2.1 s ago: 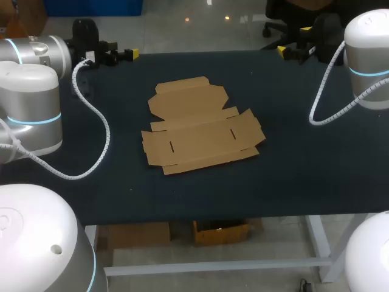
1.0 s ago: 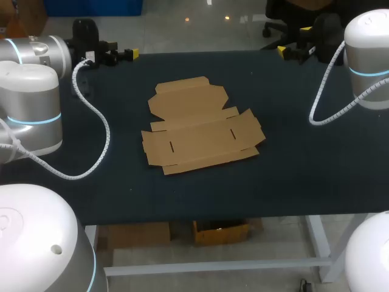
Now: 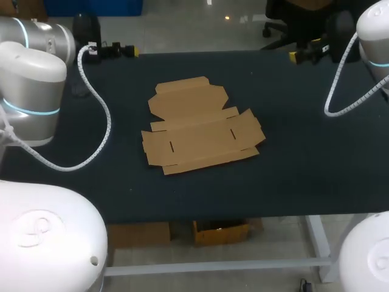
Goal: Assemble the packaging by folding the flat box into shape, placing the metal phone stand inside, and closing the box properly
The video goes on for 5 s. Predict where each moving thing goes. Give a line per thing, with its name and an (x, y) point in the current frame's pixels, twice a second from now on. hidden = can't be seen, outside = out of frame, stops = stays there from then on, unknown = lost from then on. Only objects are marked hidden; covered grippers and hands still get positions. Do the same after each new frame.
robot's left gripper: (122, 52) (120, 61) (120, 63) (120, 65) (124, 87) (124, 106) (124, 106) (128, 110) (127, 115) (127, 119) (126, 121)
robot's right gripper: (306, 50) (311, 58) (311, 59) (308, 67) (304, 83) (304, 95) (304, 95) (292, 107) (281, 116) (269, 120) (262, 119)

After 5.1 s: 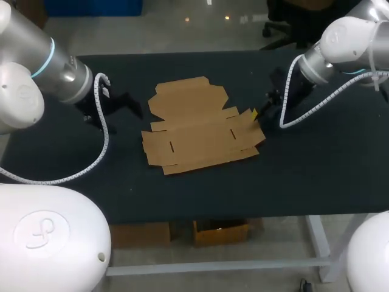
flat brown cardboard box: (200, 128) (200, 128) (200, 128) (200, 129) (204, 133) (206, 137) (207, 140) (207, 143) (208, 146) (209, 147) (209, 149)
robot's left gripper: (126, 121) (127, 121) (126, 122) (125, 124) (125, 126) (125, 129) (126, 131) (129, 131) stops
robot's right gripper: (261, 119) (256, 123) (255, 123) (254, 123) (260, 130) (264, 139) (265, 144) (267, 148) (267, 150) stops

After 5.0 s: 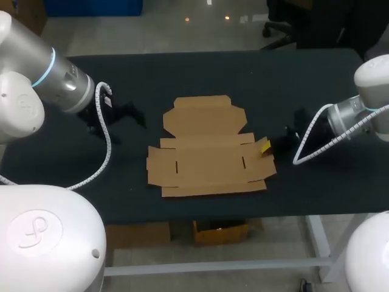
robot's left gripper: (129, 131) (130, 129) (130, 128) (132, 127) (133, 133) (136, 132) (137, 133) (145, 135) stops
robot's right gripper: (269, 152) (277, 143) (294, 123) (296, 115) (289, 113) (289, 116) (285, 119) (279, 122) (273, 124) (271, 128) (265, 132)

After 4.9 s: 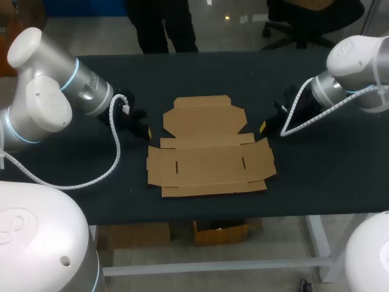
robot's left gripper: (147, 134) (150, 136) (152, 137) (152, 138) (153, 139) (154, 140) (155, 140) stops
robot's right gripper: (266, 131) (262, 133) (260, 134) (259, 135) (259, 136) (258, 137) (258, 136) (257, 134) (256, 135) stops

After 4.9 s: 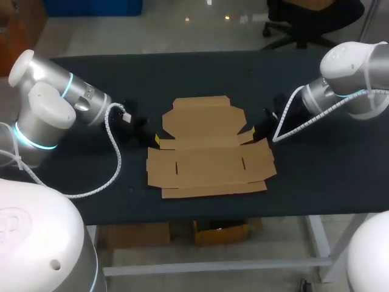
robot's left gripper: (156, 142) (157, 140) (160, 138) (160, 139) (163, 139) (166, 139) (170, 140) (172, 141) (174, 142) (176, 142) (177, 143)

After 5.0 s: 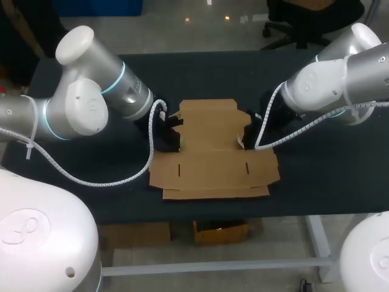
robot's left gripper: (177, 143) (180, 144) (182, 144) (184, 145) (185, 146) (184, 142) (171, 137) (161, 136) (151, 143) (143, 157) (139, 175)
robot's right gripper: (247, 139) (246, 139) (244, 139) (242, 141) (242, 142) (246, 135) (261, 133) (273, 132) (287, 134) (299, 143) (308, 156)

